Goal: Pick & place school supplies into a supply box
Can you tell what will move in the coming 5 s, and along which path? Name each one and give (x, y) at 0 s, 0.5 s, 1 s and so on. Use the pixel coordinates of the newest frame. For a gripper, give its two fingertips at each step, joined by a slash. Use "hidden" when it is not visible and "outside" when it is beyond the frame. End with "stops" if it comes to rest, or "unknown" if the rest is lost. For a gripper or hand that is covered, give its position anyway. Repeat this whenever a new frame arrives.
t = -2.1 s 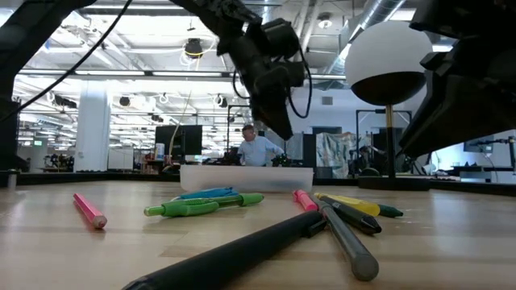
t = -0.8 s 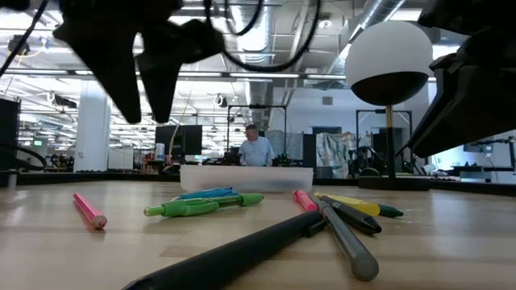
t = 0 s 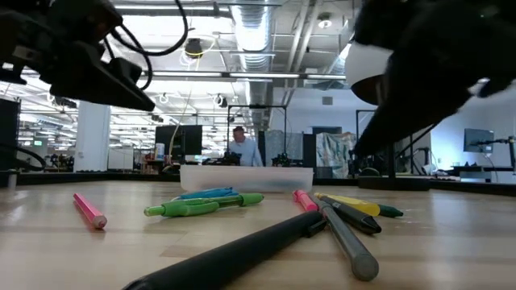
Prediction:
dark green marker: (372, 206) (372, 206) (372, 206) (392, 207) (406, 205) (409, 205) (413, 205) (417, 205) (389, 196) (356, 182) (301, 149)
robot's left gripper: (155, 107)/(145, 106) (146, 128)/(138, 128) stops
robot's right gripper: (357, 157)/(356, 157) (355, 168)/(358, 169) (356, 178)/(359, 178) (361, 208)/(364, 206) (402, 223)/(402, 220) (431, 228)/(429, 225) (425, 227)/(422, 225) (419, 224)/(418, 223) (403, 217)/(402, 216) (356, 188)/(356, 187) (290, 138)/(290, 138)

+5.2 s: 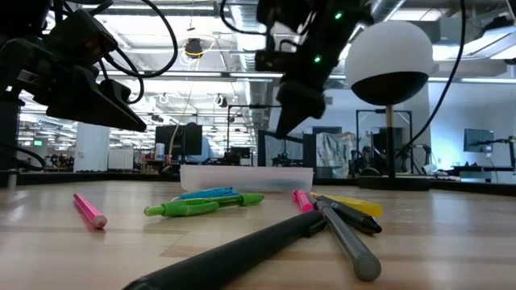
dark green marker: (282, 138) (266, 138) (255, 134) (249, 142) hidden hidden hidden hidden hidden hidden hidden
light green pen: (204, 205) (204, 205) (204, 205) (204, 205) (204, 205) (204, 205) (204, 205) (204, 205) (204, 205) (204, 205) (215, 203)
robot's left gripper: (145, 128)/(137, 126) (145, 128)/(138, 126) (147, 125)/(140, 123) (147, 125)/(139, 123) (147, 124)/(139, 122) (121, 120)/(101, 115) (120, 117)/(92, 112) (119, 187)/(85, 191) (116, 203)/(85, 208) (109, 204)/(91, 206) (83, 213)/(77, 213)
robot's right gripper: (277, 137)/(277, 137) (253, 134)/(253, 134) (248, 132)/(248, 132) (250, 143)/(250, 143) (253, 151)/(255, 150) (271, 108)/(269, 108) (312, 50)/(307, 51) (362, 15)/(355, 20) outside (423, 19)/(410, 25) (418, 52)/(405, 57)

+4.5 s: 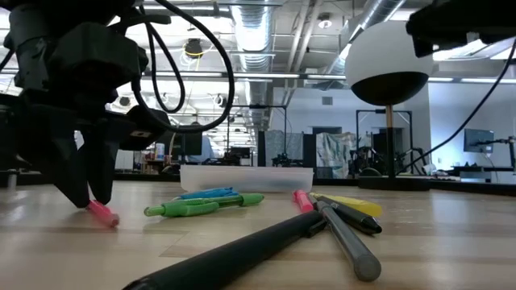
pink pencil: (97, 209) (98, 205) (91, 205) (76, 204) (67, 204) (65, 204) (64, 205) (65, 204) (68, 204) stops
light green pen: (204, 205) (216, 203) (214, 203) (217, 203) stops
robot's left gripper: (107, 204)/(91, 206) (82, 214)/(75, 214) (50, 226)/(37, 226) (24, 220)/(20, 220) (22, 210)/(7, 210) (58, 194)/(34, 193) (53, 224)/(21, 226) (39, 215)/(15, 217) (44, 216)/(22, 217) (53, 214)/(50, 214) (53, 214)/(50, 214)
robot's right gripper: (423, 23)/(410, 29) (417, 52)/(404, 57) (415, 47)/(402, 53) (416, 48)/(403, 53) (416, 50)/(403, 55) (416, 50)/(403, 55) (416, 51)/(403, 57) (417, 52)/(404, 58) (417, 53)/(404, 58) (418, 61)/(405, 66) (418, 61)/(405, 66)

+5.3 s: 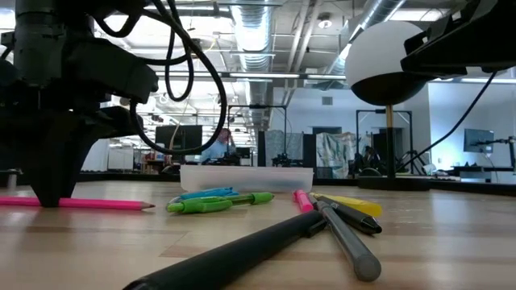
pink pencil: (69, 203) (97, 156) (185, 145) (238, 139) hidden hidden hidden hidden hidden hidden hidden
robot's left gripper: (53, 210)/(50, 211) (97, 158)/(95, 158) (202, 135)/(202, 136) (240, 140)/(240, 140) (241, 150)/(242, 151) (246, 146)/(249, 148) (222, 95)/(218, 95) (156, 80)/(151, 78) (135, 100)/(128, 98) (123, 109)/(115, 108) (122, 110)/(115, 108)
robot's right gripper: (418, 62)/(405, 67) (418, 63)/(405, 67) (418, 63)/(405, 67) (421, 75)/(408, 78) (421, 76)/(408, 80) (415, 84)/(403, 88) (379, 115)/(374, 119) (356, 125)/(353, 129) (321, 138)/(321, 142) (311, 173)/(317, 174) (321, 181)/(327, 182)

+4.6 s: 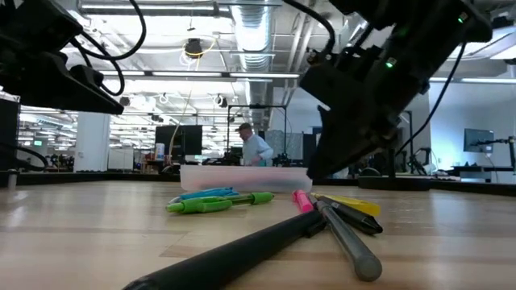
yellow highlighter: (347, 204) (347, 204) (349, 204) (349, 204) (349, 204) (349, 204) (349, 204) (361, 202) stops
pink highlighter: (303, 201) (303, 201) (303, 201) (303, 201) (303, 201) (303, 201) (303, 201) (295, 201) stops
robot's right gripper: (311, 177)/(316, 178) (321, 181)/(327, 182) (322, 188)/(328, 188) (321, 190)/(328, 190) (321, 189)/(328, 190) (321, 190)/(328, 190) (319, 187)/(325, 188) (325, 218)/(331, 217) (350, 218)/(354, 216) (360, 228)/(365, 224) (371, 229)/(374, 226)

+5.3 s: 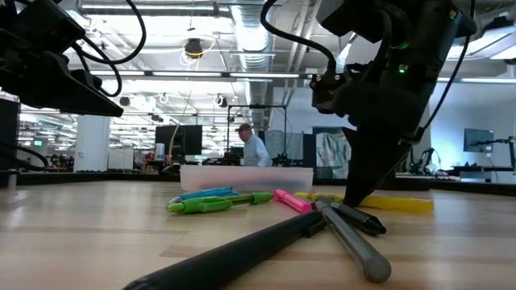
yellow highlighter: (365, 201) (369, 201) (375, 201) (376, 201) (377, 201) (377, 201) (379, 201) (382, 201) (374, 195) (320, 165) (267, 135)
black stylus pen: (352, 216) (352, 216) (352, 216) (353, 216) (357, 216) (362, 217) (364, 217) stops
robot's left gripper: (122, 112)/(115, 109) (121, 113)/(114, 111) (120, 115)/(114, 113) (120, 116)/(113, 115) (120, 116)/(113, 115) (120, 116)/(113, 115) (120, 117)/(113, 115) (119, 118)/(112, 117) stops
robot's right gripper: (374, 229)/(376, 227) (382, 219)/(381, 216) (394, 220)/(391, 217) (395, 219)/(394, 218) (397, 220)/(395, 219) (394, 220)/(391, 218) (392, 219)/(391, 218) (393, 218)/(392, 218) (387, 194)/(386, 193) (323, 143)/(322, 142) (268, 137)/(268, 137)

